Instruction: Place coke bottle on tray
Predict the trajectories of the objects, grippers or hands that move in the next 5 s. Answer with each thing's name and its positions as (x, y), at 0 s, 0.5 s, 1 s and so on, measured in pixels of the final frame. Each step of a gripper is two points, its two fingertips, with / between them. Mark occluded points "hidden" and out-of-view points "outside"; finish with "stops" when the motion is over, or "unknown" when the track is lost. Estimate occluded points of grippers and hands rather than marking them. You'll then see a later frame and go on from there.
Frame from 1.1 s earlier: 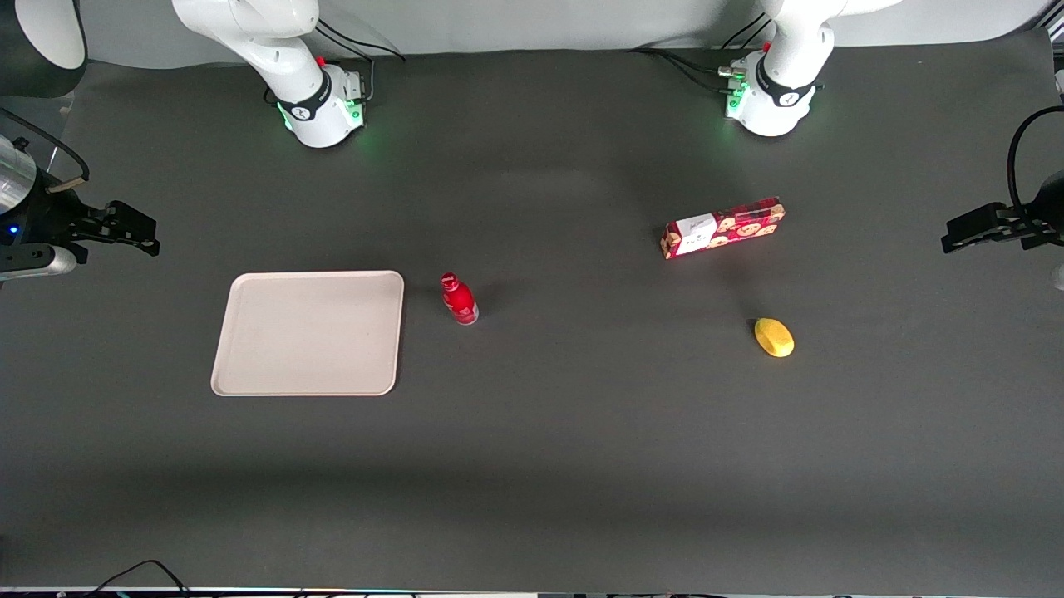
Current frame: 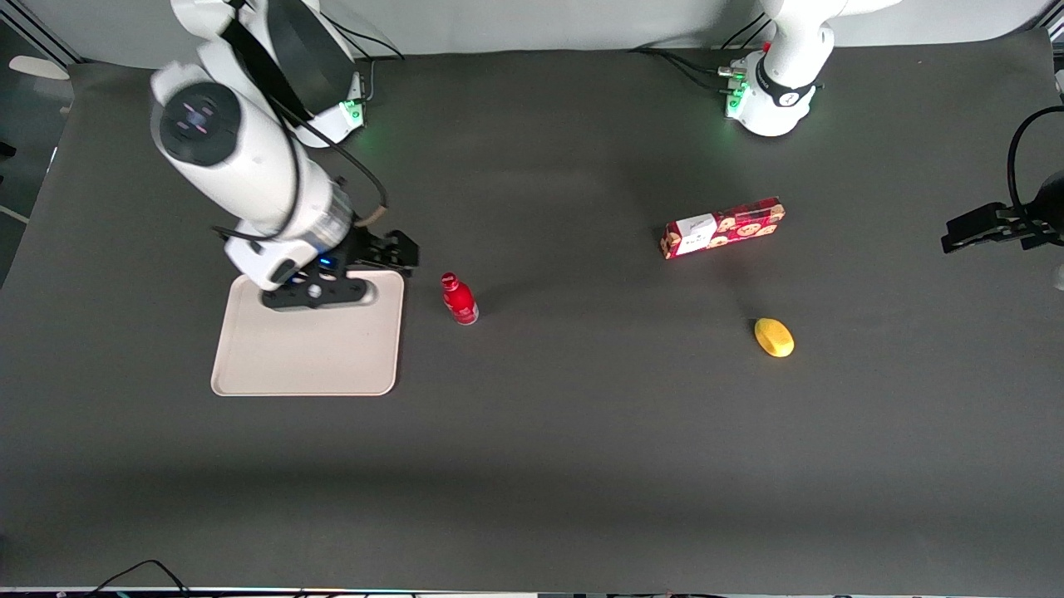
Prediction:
red coke bottle: (460, 301) (460, 301) (460, 301) (453, 301) (432, 301) (345, 305) (245, 314) (223, 319) stops
gripper: (350, 276)/(409, 271) (425, 288)/(476, 285) (430, 286)/(478, 284) (443, 289)/(464, 289) (439, 290)/(456, 290) (320, 290)/(339, 287) (184, 306)/(201, 300) (195, 311)/(211, 305) (196, 316)/(212, 310) (185, 321)/(217, 308) (116, 330)/(172, 309)

